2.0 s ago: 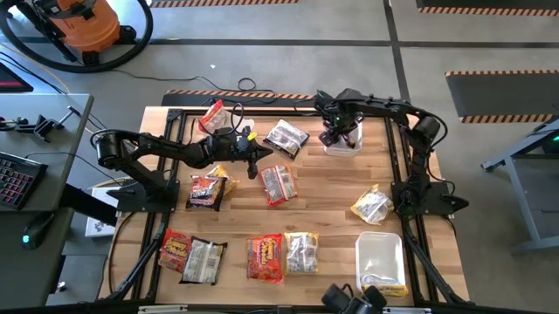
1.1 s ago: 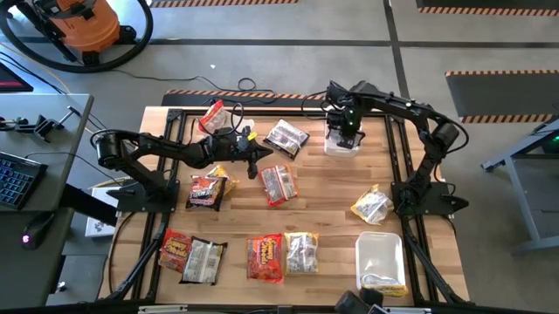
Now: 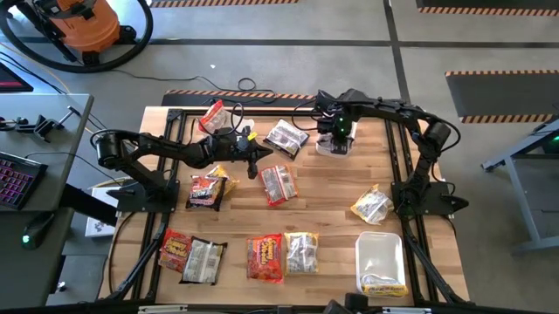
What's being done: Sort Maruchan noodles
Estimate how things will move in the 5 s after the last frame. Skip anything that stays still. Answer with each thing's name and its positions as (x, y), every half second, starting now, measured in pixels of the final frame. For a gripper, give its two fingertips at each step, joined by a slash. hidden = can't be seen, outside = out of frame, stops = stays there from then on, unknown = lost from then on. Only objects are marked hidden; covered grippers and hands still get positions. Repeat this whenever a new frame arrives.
robot's left gripper: (273, 151)/(273, 152) (273, 151)/(273, 152) (273, 151)/(273, 152) (273, 151)/(273, 151) (273, 151)/(273, 151) (276, 153)/(276, 155) (280, 151)/(280, 159) (281, 146)/(281, 154) (280, 145)/(281, 151) (274, 147)/(274, 147) (267, 137)/(267, 141)
robot's right gripper: (336, 145)/(337, 138) (336, 152)/(338, 146) (337, 141)/(339, 136) (341, 166)/(341, 166) (346, 154)/(346, 154) (346, 153)/(348, 151) (348, 159)/(354, 153) (348, 163)/(352, 157) stops

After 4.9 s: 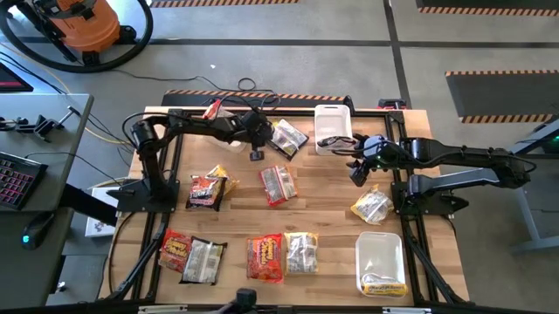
black noodle packet: (286, 139) (286, 139) (286, 139) (286, 139) (286, 139) (286, 139) (288, 147) (289, 156) (287, 160) (282, 160) (293, 163)
yellow noodle packet: (383, 285) (383, 284) (383, 277) (377, 259) stops
robot's left gripper: (267, 138)/(267, 141) (267, 136)/(267, 143) (272, 136)/(271, 142) (269, 133)/(269, 136) (270, 138)/(269, 146) (270, 142)/(270, 143) (276, 144)/(276, 144) (278, 146)/(278, 146) (280, 141)/(280, 141) (270, 153)/(270, 154) (285, 153)/(285, 153)
robot's right gripper: (346, 163)/(351, 157) (346, 163)/(351, 157) (346, 163)/(351, 156) (344, 162)/(349, 155) (344, 162)/(348, 155) (344, 162)/(348, 155) (322, 162)/(327, 153) (303, 163)/(309, 151) (303, 169)/(308, 156) (303, 175)/(307, 161) (298, 177)/(303, 163)

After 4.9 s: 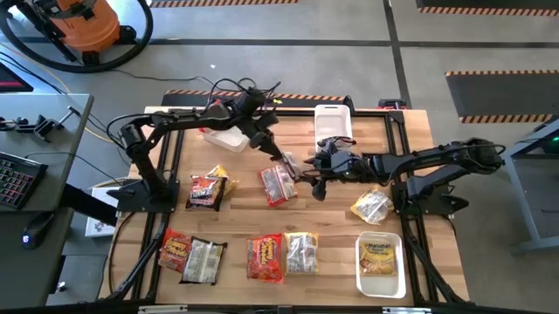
black noodle packet: (291, 167) (300, 151) (303, 132) (304, 125) (302, 123) (307, 116) (310, 113) (308, 116) (309, 124) (298, 134) (278, 144)
robot's left gripper: (282, 156)/(282, 156) (292, 141)/(292, 141) (296, 122)/(296, 122) (297, 115)/(297, 115) (294, 115)/(294, 116) (278, 100)/(276, 106) (281, 118)/(282, 128) (282, 118)/(285, 127) (287, 129)/(287, 129) (285, 145)/(285, 145) (274, 146)/(274, 146)
robot's right gripper: (299, 176)/(304, 163) (301, 163)/(309, 150) (304, 147)/(314, 135) (303, 131)/(313, 119) (299, 129)/(305, 120) (308, 120)/(311, 116) (314, 118)/(315, 117) (312, 121)/(312, 120) (310, 125)/(311, 124) (315, 137)/(320, 132) (324, 139)/(331, 132)

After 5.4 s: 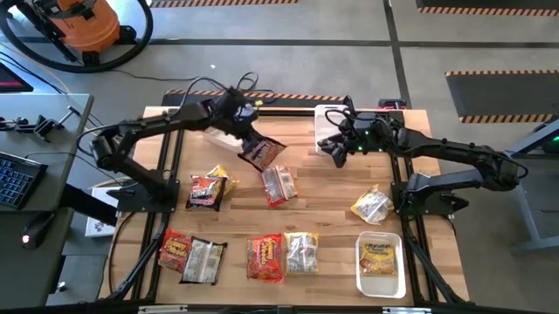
black noodle packet: (262, 152) (272, 140) (287, 122) (296, 112) (266, 131) (255, 140) (261, 154) (270, 151) (270, 151) (270, 151) (289, 139)
robot's left gripper: (262, 139)/(262, 139) (268, 140)/(268, 140) (283, 106)/(283, 106) (295, 96)/(295, 96) (269, 120)/(269, 120) (247, 125)/(247, 125) (255, 146)/(255, 146) (265, 142)/(265, 142) (269, 142)/(269, 143) (271, 140)/(271, 140) (264, 123)/(265, 126)
robot's right gripper: (321, 147)/(327, 139) (311, 153)/(316, 144) (302, 145)/(308, 133) (295, 143)/(304, 131) (301, 156)/(305, 146) (293, 168)/(296, 160) (281, 165)/(287, 155) (278, 157)/(286, 147) (273, 155)/(279, 142) (268, 158)/(272, 146) (275, 145)/(277, 140)

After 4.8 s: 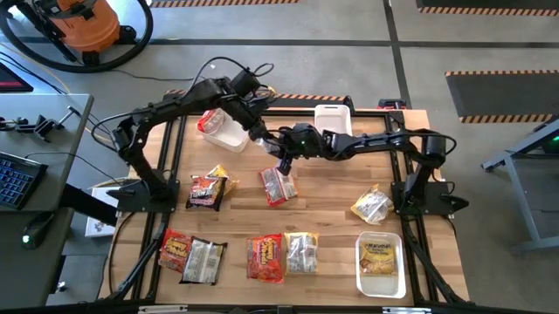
black noodle packet: (274, 147) (310, 128) (328, 121) (330, 125) (332, 129) (333, 131) (332, 132) stops
robot's left gripper: (269, 136)/(270, 137) (264, 125)/(264, 129) (265, 144)/(265, 147) stops
robot's right gripper: (269, 152)/(272, 146) (302, 133)/(304, 127) (330, 127)/(330, 122) (336, 133)/(336, 128) (336, 136)/(336, 131) (334, 139)/(334, 132) (334, 137)/(334, 130) (332, 136)/(334, 128) (332, 137)/(334, 131) (332, 133)/(332, 133) (337, 138)/(337, 138)

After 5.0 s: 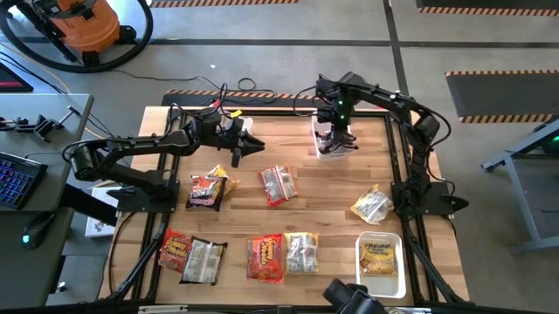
black noodle packet: (338, 147) (341, 151) (341, 152) (341, 151) (341, 151) (341, 152) (341, 153) (340, 154) (340, 154) (341, 155) (343, 158)
white plastic bin: (332, 134) (334, 138) (336, 139) (337, 139) (337, 139) (337, 140) (337, 141) (335, 142) (335, 142) (336, 143) (338, 145)
robot's left gripper: (265, 145)/(265, 148) (265, 145)/(265, 148) (265, 145)/(265, 148) (262, 150)/(262, 152) (262, 151)/(262, 152) (262, 152)/(262, 153) (264, 155)/(264, 156) (265, 158)/(265, 159) stops
robot's right gripper: (337, 138)/(337, 138) (337, 144)/(337, 144) (339, 148)/(340, 143) (334, 132)/(334, 132) (334, 136)/(334, 136) (332, 145)/(336, 136) (330, 149)/(333, 143) (332, 135)/(332, 135) (339, 141)/(339, 141) (340, 149)/(340, 149) (340, 150)/(339, 147)

